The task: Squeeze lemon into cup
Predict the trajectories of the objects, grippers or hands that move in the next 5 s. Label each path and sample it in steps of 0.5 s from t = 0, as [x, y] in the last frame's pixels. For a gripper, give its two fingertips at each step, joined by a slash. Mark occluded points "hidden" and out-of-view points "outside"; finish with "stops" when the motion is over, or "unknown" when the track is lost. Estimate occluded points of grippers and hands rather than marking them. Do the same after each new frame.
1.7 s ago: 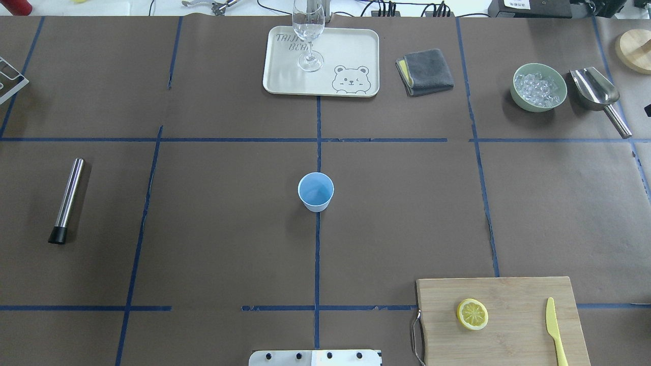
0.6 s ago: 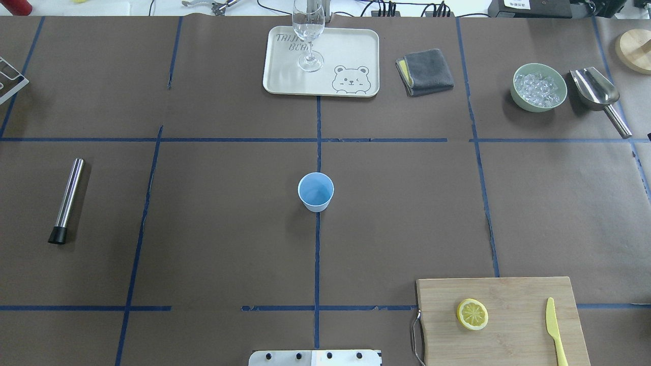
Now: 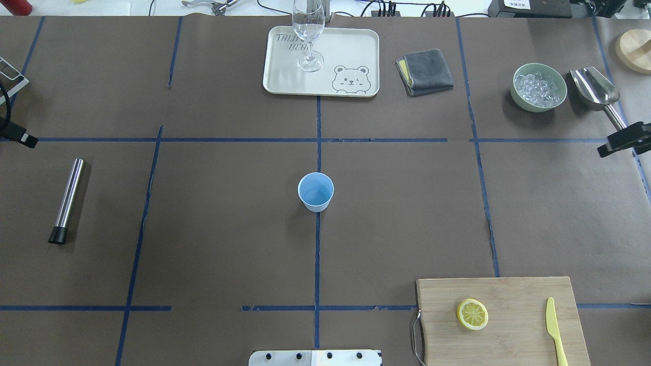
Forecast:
lemon slice: [473, 314] [473, 314] [473, 314] [473, 314] [473, 314] [473, 314] [474, 315] [478, 312] [480, 297] [448, 257] [385, 216]
lemon slice: [472, 314] [472, 314] [472, 314] [472, 314] [472, 314] [472, 314] [473, 315] [483, 314] [497, 312] stops
robot's right gripper: [603, 154]/[637, 150] [488, 225]/[527, 224] [457, 287]/[499, 287] [451, 306]/[492, 303] [453, 311]/[493, 309] [455, 313]/[488, 311] [459, 315]/[484, 313] [464, 313]/[484, 312] [463, 298]/[481, 298] [437, 258]/[454, 259] [374, 208]/[389, 211]

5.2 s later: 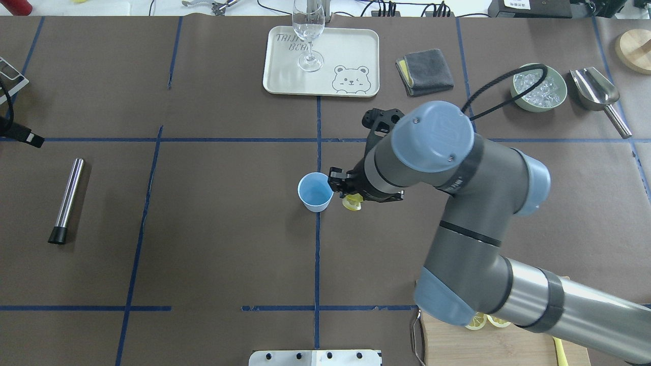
lemon slice: [352, 197] [316, 182] [316, 184] [316, 190] stops
robot's left gripper: [10, 133]/[39, 143] [11, 132]/[40, 142] [10, 132]/[40, 142] [11, 131]/[40, 141] [19, 138]/[50, 145] [52, 149]/[89, 153] [47, 157]/[81, 160] [52, 160]/[82, 163] [61, 166]/[90, 170] [69, 170]/[89, 172] [77, 168]/[88, 169]
robot's right gripper: [344, 194]/[360, 198] [307, 176]/[322, 181] [309, 178]/[323, 182] [303, 178]/[332, 187] [327, 170]/[365, 183] [410, 146]/[447, 155] [425, 146]/[463, 154] stops

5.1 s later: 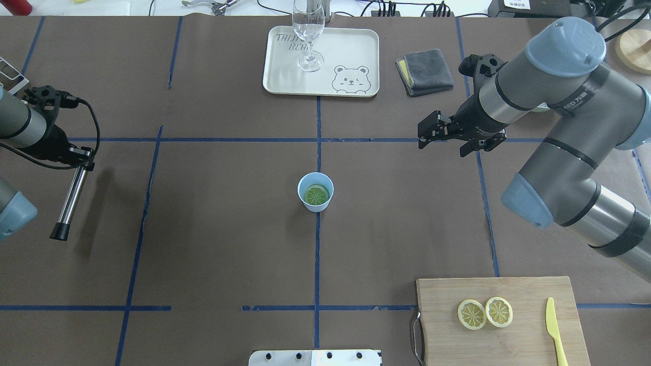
steel muddler with black tip: [71, 197] [127, 180] [234, 183] [267, 168] [301, 154] [310, 155] [312, 162] [314, 164] [316, 164] [316, 154] [307, 113]
robot's left gripper: [80, 165]/[91, 166] [137, 143]/[148, 146] [250, 139]/[261, 144] [310, 130]/[320, 136] [305, 120]/[318, 126] [300, 119]/[313, 124] [302, 129]/[315, 134] [307, 144]/[319, 149] [309, 150]/[321, 155] [313, 131]/[327, 137] [297, 84]/[312, 89]
robot's right gripper: [421, 146]/[459, 153] [430, 145]/[468, 153] [460, 132]/[499, 143] [477, 133]/[515, 144] [480, 135]/[518, 146] stops

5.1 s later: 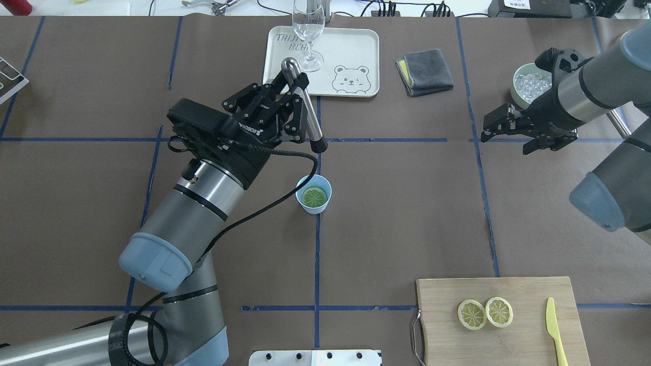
steel muddler with black tip: [305, 106] [266, 83] [204, 102] [158, 127] [119, 151] [80, 176] [64, 187] [62, 191] [61, 194] stops
robot's left gripper: [291, 73]/[306, 77] [257, 41]/[270, 46] [206, 59]/[217, 64] [146, 93]/[157, 96] [100, 126]/[112, 129] [71, 149]/[84, 151] [67, 155]/[79, 157] [64, 158]/[76, 160] [65, 163]/[77, 165] stops

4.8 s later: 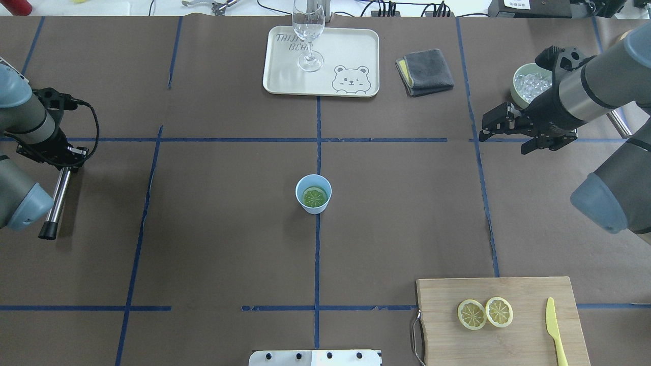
robot's left gripper: [62, 167]/[74, 169] [57, 165]/[80, 168] [37, 136]/[77, 144] outside outside outside outside outside outside outside outside
robot's right gripper: [481, 138]/[520, 150] [481, 138]/[519, 150] [489, 140]/[528, 152] [539, 125]/[578, 135] [607, 120]/[645, 120] outside outside outside stops

